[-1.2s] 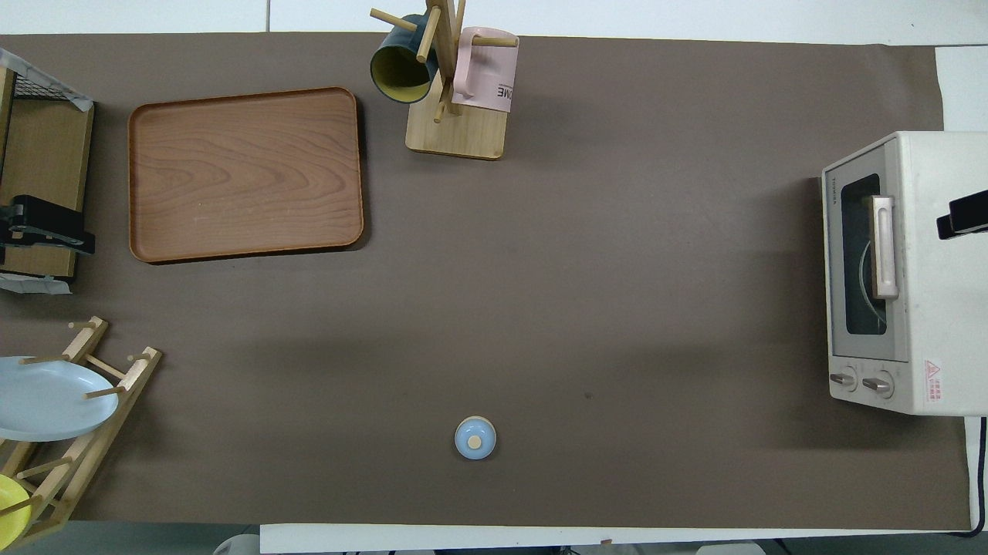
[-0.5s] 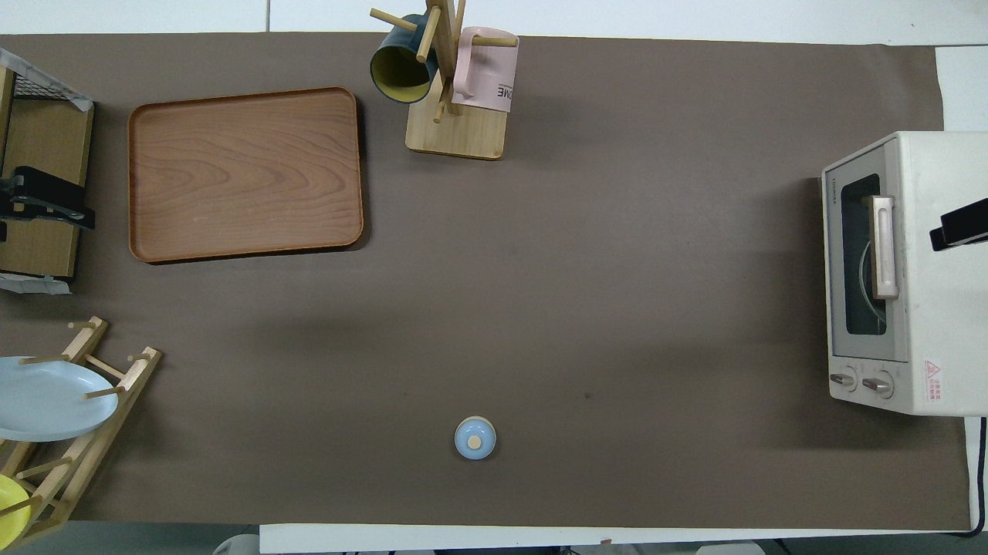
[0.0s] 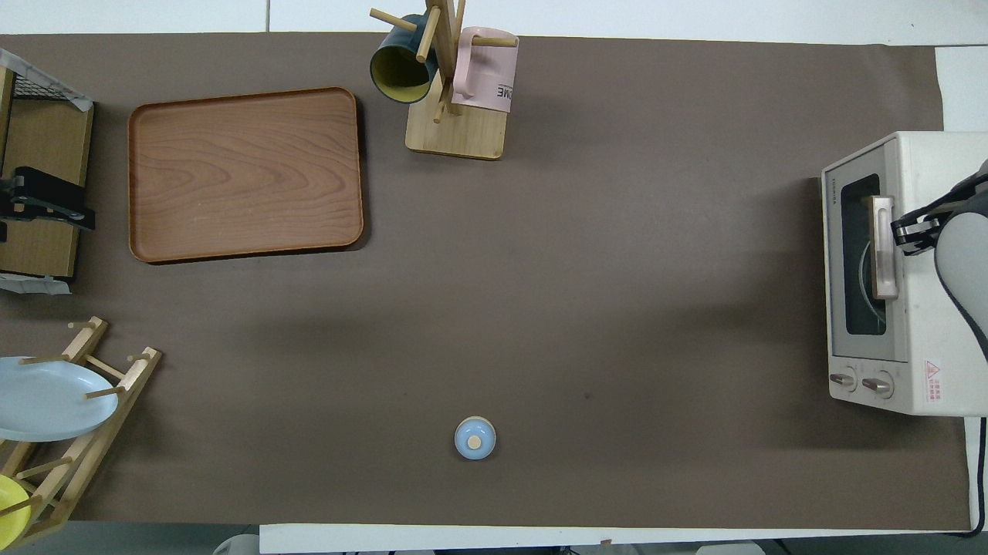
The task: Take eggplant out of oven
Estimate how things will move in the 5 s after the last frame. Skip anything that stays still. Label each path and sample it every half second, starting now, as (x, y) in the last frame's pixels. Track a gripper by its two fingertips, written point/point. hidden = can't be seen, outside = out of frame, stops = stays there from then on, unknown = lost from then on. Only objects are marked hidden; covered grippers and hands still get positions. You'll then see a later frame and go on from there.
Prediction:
toaster oven door: (863, 254) (863, 254) (828, 256) (793, 260) (780, 262) stops
pale green plate: (868, 279) (868, 279) (868, 279) (868, 279) (864, 279) (857, 279) (856, 279) (854, 279) hidden hidden (667, 272)
robot's right gripper: (915, 247)/(909, 248) (892, 250)/(891, 250) (827, 245)/(826, 245) (726, 240)/(725, 240) (745, 227)/(723, 227) (788, 260)/(763, 257) (798, 262)/(774, 260) (809, 268)/(781, 266) (801, 274)/(782, 274) (762, 272)/(759, 272) (580, 275)/(578, 275)

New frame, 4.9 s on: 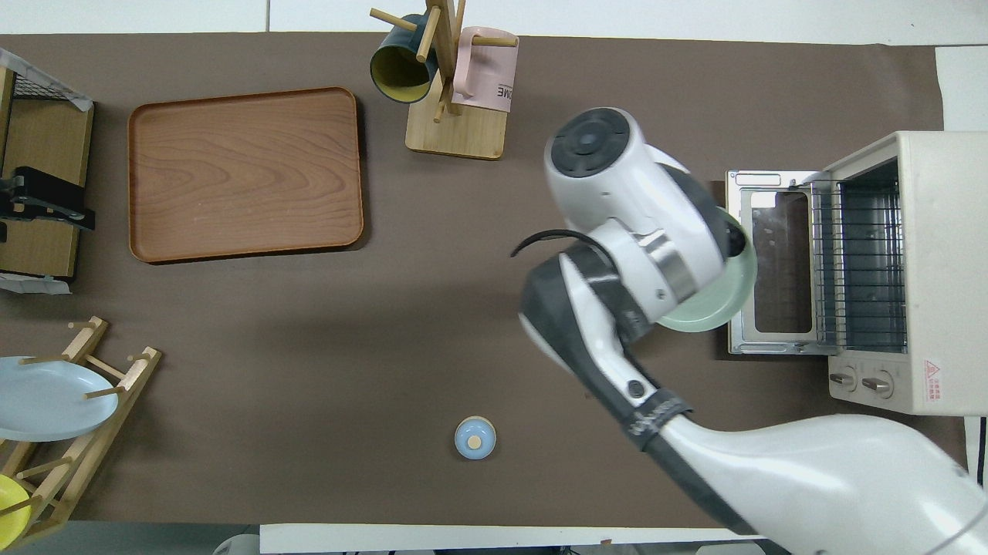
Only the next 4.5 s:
toaster oven door: (780, 262) (780, 262) (780, 262) (780, 262) (780, 262) (780, 262) (780, 262) (782, 262) (806, 257) (863, 254)
pale green plate: (696, 270) (490, 282) (479, 284) stops
dark purple eggplant: (704, 233) (494, 255) (485, 265) (486, 264) (488, 262) (491, 263) (471, 251) (392, 216) (254, 176) (236, 174)
robot's left gripper: (83, 220)/outside (58, 222)/outside (117, 215)/(44, 239) (399, 230)/(353, 271) (505, 229)/(471, 274) (501, 241)/(478, 271) (494, 258)/(481, 274) (392, 210)/(373, 222) (259, 175)/(238, 177) (249, 176)/(203, 177)
robot's right gripper: (610, 274)/(609, 274) (434, 286)/(432, 285) (442, 254)/(417, 251) (660, 223)/(654, 223) (722, 260)/(721, 260) (728, 260)/(727, 260) (718, 257)/(718, 257) (722, 258)/(722, 258) (773, 249)/(772, 249) (895, 243)/(872, 245)

